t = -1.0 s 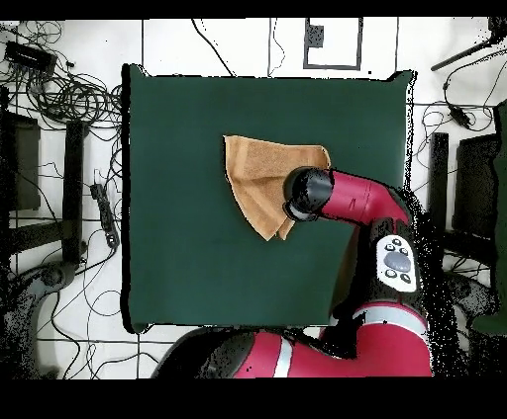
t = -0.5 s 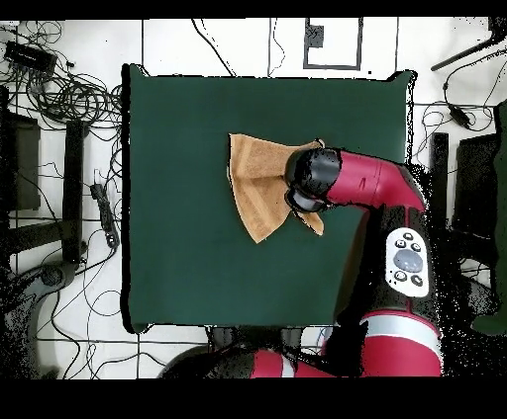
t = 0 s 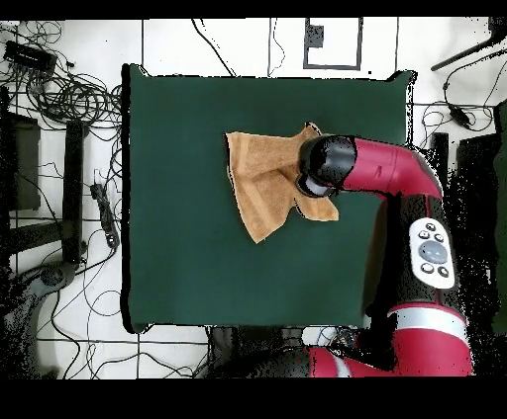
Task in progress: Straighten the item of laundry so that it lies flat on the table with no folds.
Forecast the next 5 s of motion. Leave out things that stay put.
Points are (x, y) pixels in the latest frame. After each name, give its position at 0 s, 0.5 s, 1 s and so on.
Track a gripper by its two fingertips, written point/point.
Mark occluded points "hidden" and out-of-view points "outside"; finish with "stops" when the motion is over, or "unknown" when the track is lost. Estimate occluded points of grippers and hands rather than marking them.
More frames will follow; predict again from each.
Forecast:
tan towel: (277, 179) (279, 171) (279, 167) (279, 166) (280, 164) stops
gripper: (325, 178)/(325, 178) (339, 161)/(339, 161) (339, 153)/(339, 153) (337, 150)/(337, 150) (334, 140)/(334, 140) (332, 133)/(332, 133) (332, 134)/(332, 134) (328, 133)/(340, 132) (327, 134)/(342, 131) (315, 131)/(330, 127) (291, 116)/(307, 111)

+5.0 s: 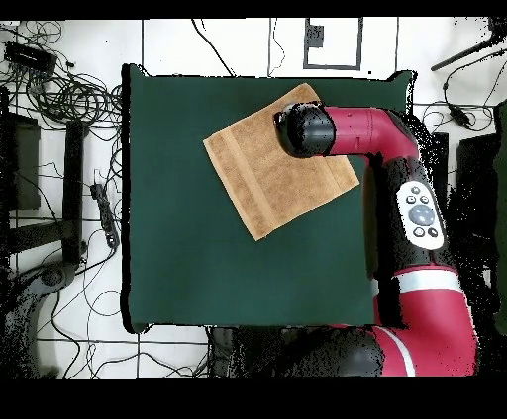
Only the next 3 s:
gripper: (294, 117)/(310, 112) (282, 116)/(298, 111) (277, 122)/(292, 118) (276, 114)/(291, 111) (276, 104)/(291, 102) (272, 111)/(288, 108) (289, 102)/(307, 99)

